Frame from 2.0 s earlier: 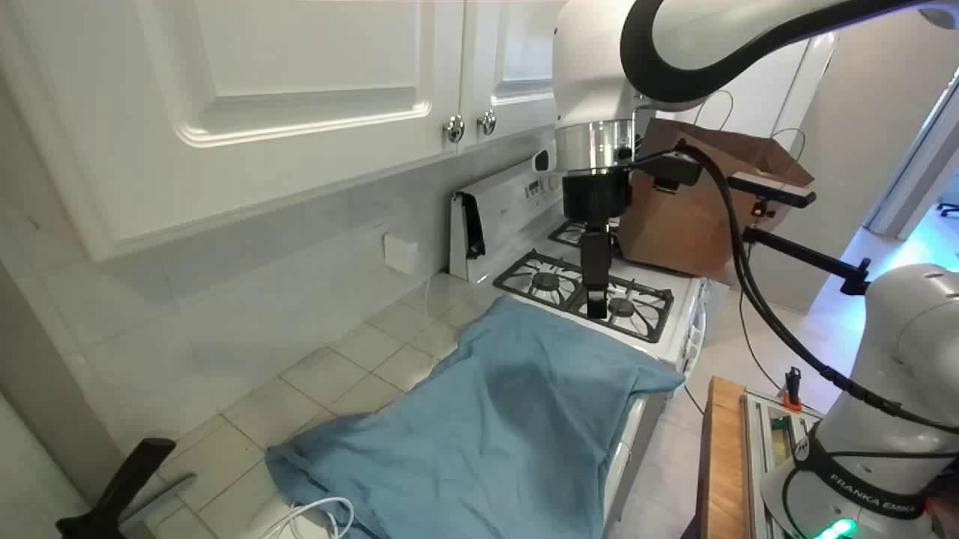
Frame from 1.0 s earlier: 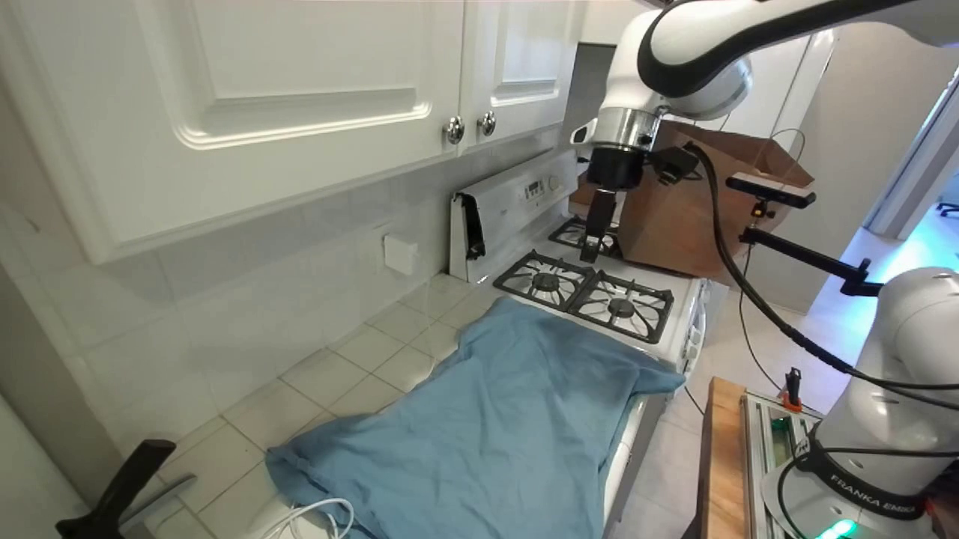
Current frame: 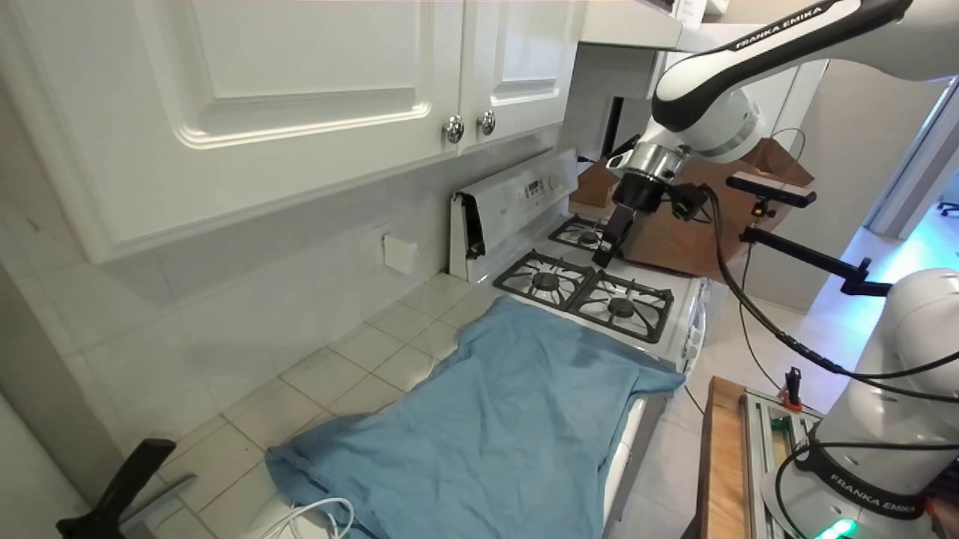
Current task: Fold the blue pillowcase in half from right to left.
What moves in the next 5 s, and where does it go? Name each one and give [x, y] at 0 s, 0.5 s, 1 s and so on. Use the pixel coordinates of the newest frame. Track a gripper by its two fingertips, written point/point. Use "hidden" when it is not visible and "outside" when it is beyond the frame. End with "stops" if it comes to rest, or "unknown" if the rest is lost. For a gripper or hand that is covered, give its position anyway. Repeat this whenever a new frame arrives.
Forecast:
gripper: [602, 267]/[599, 264] [598, 267]/[597, 263] [579, 271]/[577, 270] [563, 280]/[558, 280] [557, 281]/[549, 280] [549, 286]/[542, 287] [537, 293]/[528, 297] [526, 303]/[520, 307] [527, 307]/[522, 310] [530, 302]/[521, 310] [531, 299]/[522, 309]

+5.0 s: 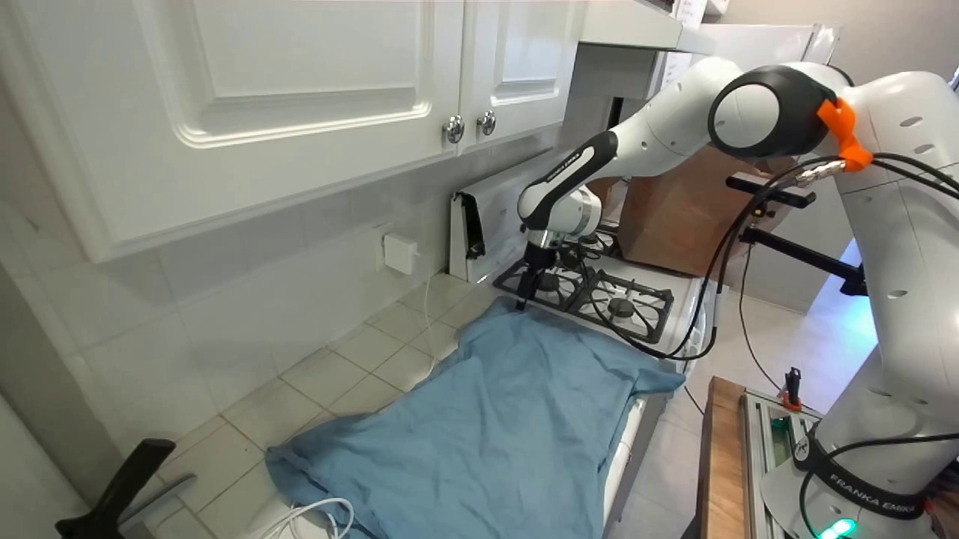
blue pillowcase: [489, 440] [489, 440] [489, 439] [489, 438] [490, 436] [489, 436] [485, 439] [480, 445] [472, 452] stops
gripper: [531, 299]/[522, 309] [527, 304]/[519, 313] [525, 303]/[521, 307] [515, 302]/[515, 303] [503, 302]/[503, 302] [507, 303]/[506, 303] [489, 319]/[489, 319] [470, 342]/[470, 343] [433, 363]/[433, 364] stops

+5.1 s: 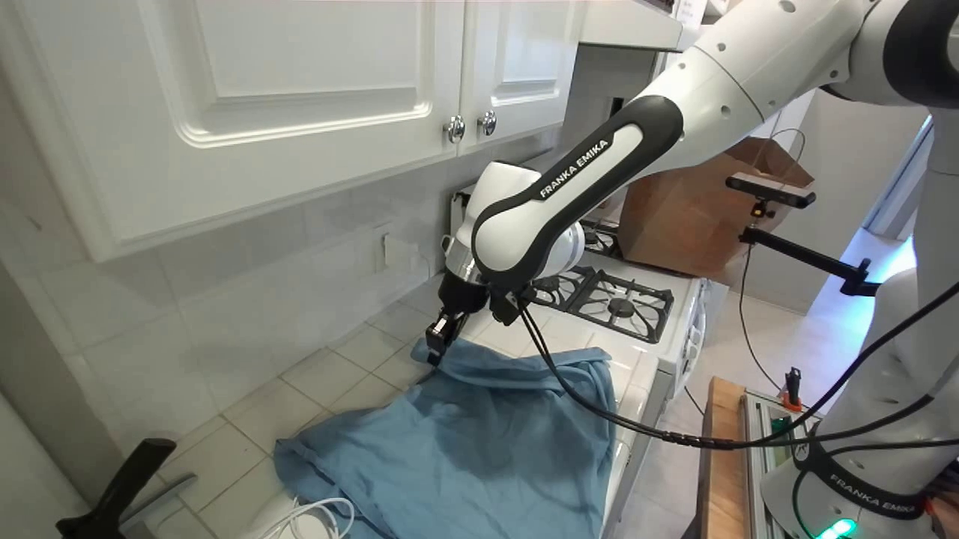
blue pillowcase: [472, 452] [471, 452] [466, 452] [464, 454] [463, 455] [461, 457] [459, 459] [451, 463] [445, 467] stops
gripper: [435, 361]/[434, 361] [429, 362]/[429, 362] [407, 375]/[406, 375] [393, 406]/[392, 407] [386, 390]/[385, 391] [368, 393]/[368, 394] [352, 388]/[351, 389] [300, 403]/[299, 404] [275, 447]/[269, 455] [304, 419]/[278, 459] [350, 430]/[312, 492]

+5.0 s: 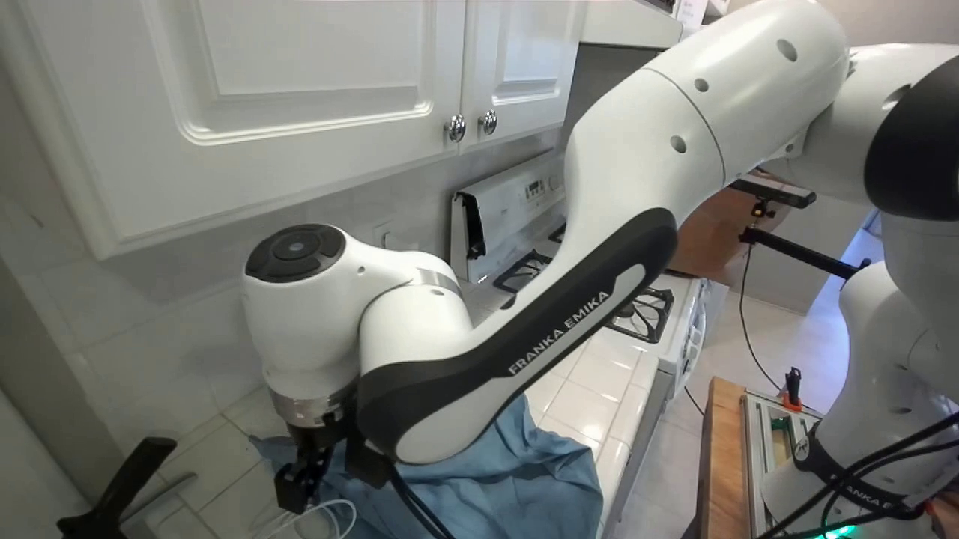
gripper: [350, 430]/[312, 492] [405, 472]/outside [496, 427]/[464, 487] [549, 386]/[542, 443] [550, 387]/[543, 445] [545, 373]/[537, 426] [544, 341]/[540, 385] [571, 348]/[574, 391] [578, 333]/[584, 378] [577, 332]/[582, 377] [543, 324]/[549, 368]

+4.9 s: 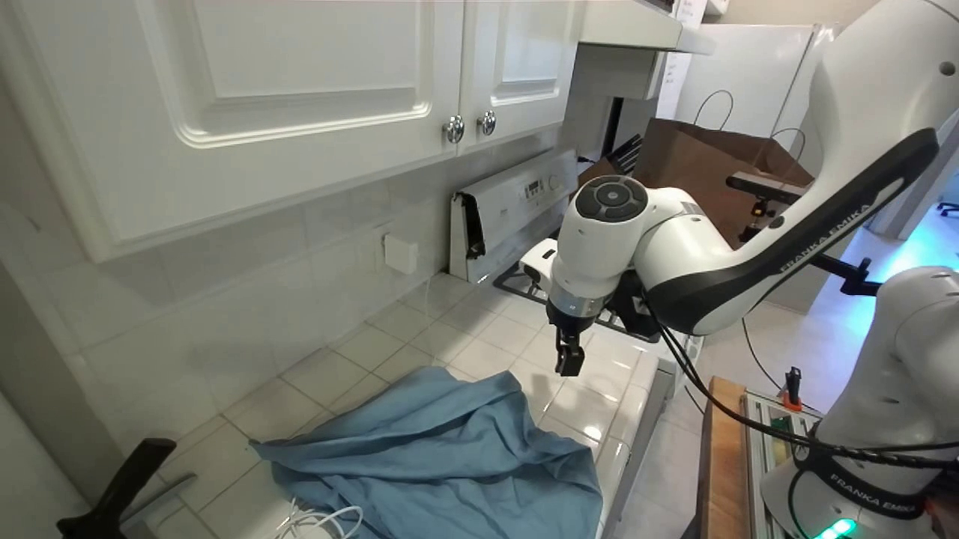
gripper: [553, 323]/[559, 367] [523, 337]/[530, 380] [507, 352]/[515, 393] [502, 369]/[507, 392] [500, 378]/[502, 390] [495, 389]/[495, 390] [485, 417]/[485, 418] [489, 418]/[490, 419] [496, 438]/[496, 439] [500, 444]/[501, 445] [500, 445]/[501, 445]

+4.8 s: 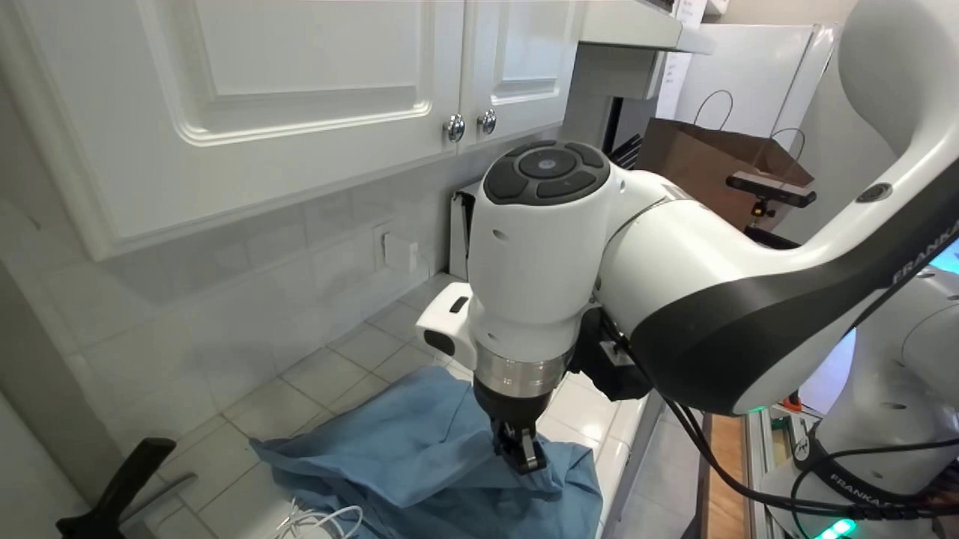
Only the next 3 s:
gripper: [500, 444]/[501, 445] [505, 471]/[506, 472] outside outside outside outside outside

